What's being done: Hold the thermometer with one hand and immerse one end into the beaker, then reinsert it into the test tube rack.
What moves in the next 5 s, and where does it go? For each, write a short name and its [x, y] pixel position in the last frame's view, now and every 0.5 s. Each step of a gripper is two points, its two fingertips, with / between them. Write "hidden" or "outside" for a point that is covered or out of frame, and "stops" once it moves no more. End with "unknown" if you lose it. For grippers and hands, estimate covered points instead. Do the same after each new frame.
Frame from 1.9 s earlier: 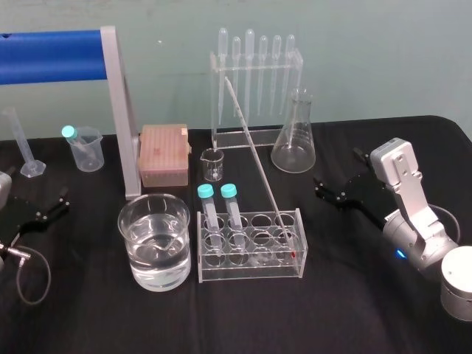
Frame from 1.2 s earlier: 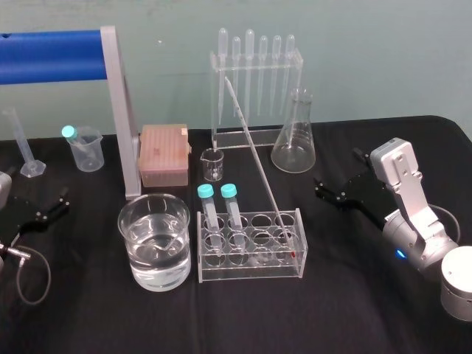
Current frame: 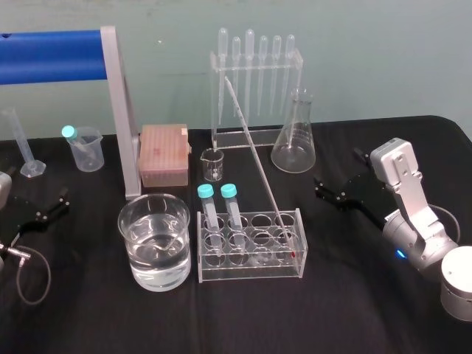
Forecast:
robot's right gripper: [315, 174]/[353, 151] [315, 174]/[353, 151] [316, 124]/[358, 105] [271, 101]/[310, 81] [239, 107]/[278, 89] [223, 116]/[263, 100] [218, 128]/[257, 112] [218, 130]/[256, 115] [215, 130]/[253, 115] [216, 130]/[254, 115] [220, 128]/[248, 117]

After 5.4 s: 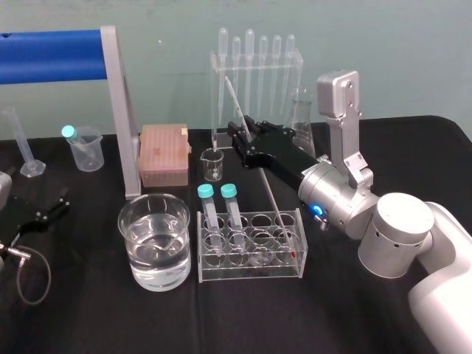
glass thermometer with red bulb: [260, 167] [261, 167] [260, 167] [261, 135] [262, 103] [240, 54] [179, 54] [161, 82] [142, 111] [127, 136] [130, 151]
robot's right gripper: [229, 125]/[241, 120] [236, 124]/[239, 123] [236, 123]/[239, 122] [241, 101]/[244, 100] [243, 54]/[246, 53] [220, 1]/outside outside [101, 36]/[104, 33] [91, 70]/[93, 68] [95, 100]/[97, 97] [95, 116]/[98, 114]

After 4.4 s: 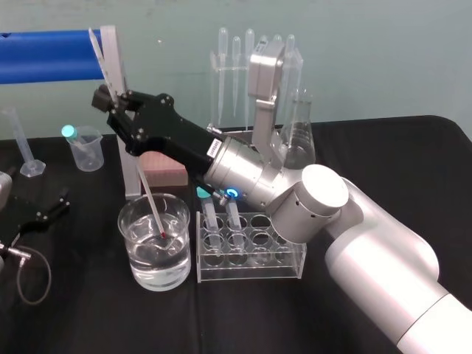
glass thermometer with red bulb: [127, 133] [129, 148] [131, 157] stops
robot's right gripper: [94, 95]/[97, 92] [95, 114]/[97, 112] stops

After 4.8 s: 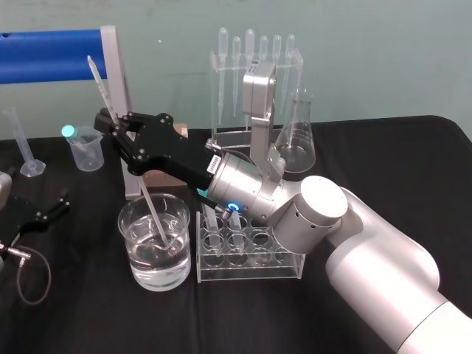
glass thermometer with red bulb: [131, 156] [131, 156] [131, 156] [131, 156] [131, 156] [131, 156] [131, 156] [131, 147] [141, 96] [208, 54] [268, 62]
robot's right gripper: [96, 118]/[98, 115] [96, 118]/[98, 115] [96, 118]/[98, 115] [96, 118]/[98, 115] [96, 118]/[98, 115] [96, 118]/[98, 115] [96, 118]/[98, 115] [96, 113]/[99, 110] [111, 49]/[113, 46] outside outside

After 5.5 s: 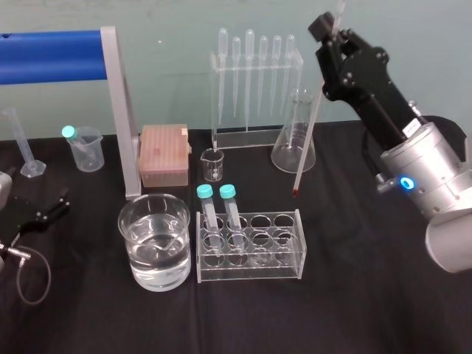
glass thermometer with red bulb: [323, 83] [312, 95] [302, 107] [291, 119] [286, 132] [281, 145] [280, 154] [281, 158] [277, 160] [273, 162] [268, 164]
robot's right gripper: [316, 18]/[319, 17] [304, 47]/[307, 46] [289, 63]/[292, 61] [277, 74]/[280, 72] [266, 89]/[269, 88] [263, 103]/[266, 102] [263, 112]/[265, 111] [263, 117]/[266, 116] [264, 116]/[266, 115] [257, 117]/[268, 111] [249, 120]/[274, 107]

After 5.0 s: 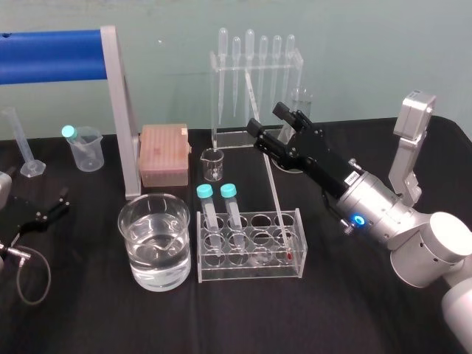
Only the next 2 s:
robot's right gripper: [249, 120]/[274, 107] [248, 122]/[277, 106] [289, 109]/[329, 95] [316, 146]/[357, 136] [316, 161]/[357, 152]

